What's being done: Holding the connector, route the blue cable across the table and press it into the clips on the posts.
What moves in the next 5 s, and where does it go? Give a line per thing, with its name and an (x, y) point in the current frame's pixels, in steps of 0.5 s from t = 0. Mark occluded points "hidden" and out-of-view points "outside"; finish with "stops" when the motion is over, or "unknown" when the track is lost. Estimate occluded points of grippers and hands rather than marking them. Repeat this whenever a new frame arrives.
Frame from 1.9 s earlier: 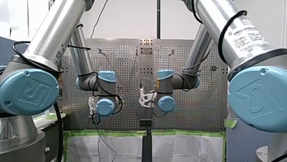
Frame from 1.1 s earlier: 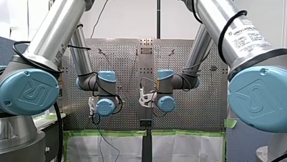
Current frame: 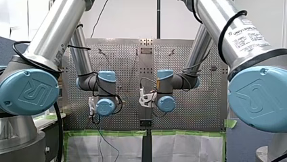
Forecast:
blue cable with connector: (101, 131) (101, 131) (101, 131) (101, 131) (101, 131) (100, 130) (98, 128) (96, 123) (92, 118) (88, 112) (85, 109)
robot's left gripper: (117, 98) (117, 98) (117, 98) (117, 98) (117, 98) (113, 98) (111, 98) (102, 89) (103, 74) (95, 63) (94, 55)
robot's right gripper: (153, 96) (153, 96) (153, 96) (153, 97) (153, 97) (154, 103) (153, 102) (143, 80) (134, 68) (130, 63) (128, 59)

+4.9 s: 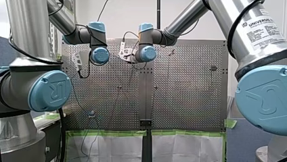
blue cable with connector: (85, 109) (85, 107) (83, 105) (84, 104) (85, 103) (85, 102) (87, 102) (87, 100) (87, 100) (87, 101) (83, 102)
robot's left gripper: (94, 54) (95, 52) (94, 48) (89, 51) (91, 51) (89, 51) (89, 54) (90, 53) (89, 55) (89, 56) (91, 59)
robot's right gripper: (128, 60) (127, 58) (124, 56) (121, 51) (123, 55) (124, 53) (124, 51) (125, 46) (124, 46) (124, 51) (125, 54)

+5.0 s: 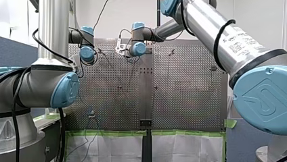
blue cable with connector: (83, 102) (81, 101) (83, 100) (85, 99) (85, 99) (86, 99) (86, 99) (87, 100) (87, 100) (90, 105) (92, 111)
robot's left gripper: (91, 59) (90, 56) (95, 55) (103, 52) (113, 50) (108, 51) (107, 50) (107, 49) (106, 51) (107, 59) (108, 74)
robot's right gripper: (125, 54) (125, 56) (126, 57) (127, 57) (128, 58) (129, 58) (129, 58) (129, 59) (129, 61) (130, 69) (132, 80)

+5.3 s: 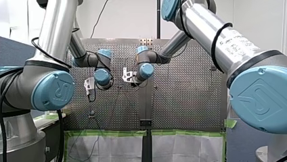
blue cable with connector: (93, 114) (83, 111) (83, 109) (83, 108) (83, 107) (83, 107) (83, 106) (84, 104) (85, 102) (87, 97) (89, 92)
robot's left gripper: (108, 84) (109, 88) (110, 89) (110, 87) (109, 86) (109, 86) (108, 88) (109, 92) (112, 88) (117, 86) (125, 78)
robot's right gripper: (133, 84) (135, 87) (137, 88) (140, 88) (142, 85) (143, 84) (144, 84) (145, 86) (147, 86) stops

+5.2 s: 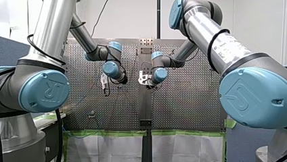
blue cable with connector: (90, 90) (91, 88) (93, 86) (94, 85) (95, 84) (95, 84) (96, 82) (96, 79) (97, 76) (100, 72) (101, 72)
robot's left gripper: (125, 79) (128, 83) (128, 86) (129, 85) (129, 88) (128, 88) (128, 86) (128, 74) (127, 64) (127, 51) (129, 50)
robot's right gripper: (148, 86) (148, 86) (148, 86) (148, 86) (148, 86) (149, 86) (149, 84) (150, 72) (151, 63) (153, 47) (154, 43)

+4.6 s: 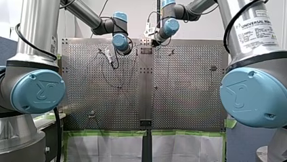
blue cable with connector: (101, 72) (101, 72) (101, 73) (102, 75) (103, 77) (101, 79) (98, 80) stops
robot's left gripper: (128, 49) (129, 50) (128, 52) (128, 53) (127, 54) (128, 57) (127, 56) (130, 50) (138, 42) (147, 45) (147, 44)
robot's right gripper: (153, 43) (154, 44) (155, 51) (159, 52) (162, 53) (163, 53) (163, 52) (162, 50) (163, 47) (163, 48) (164, 49)

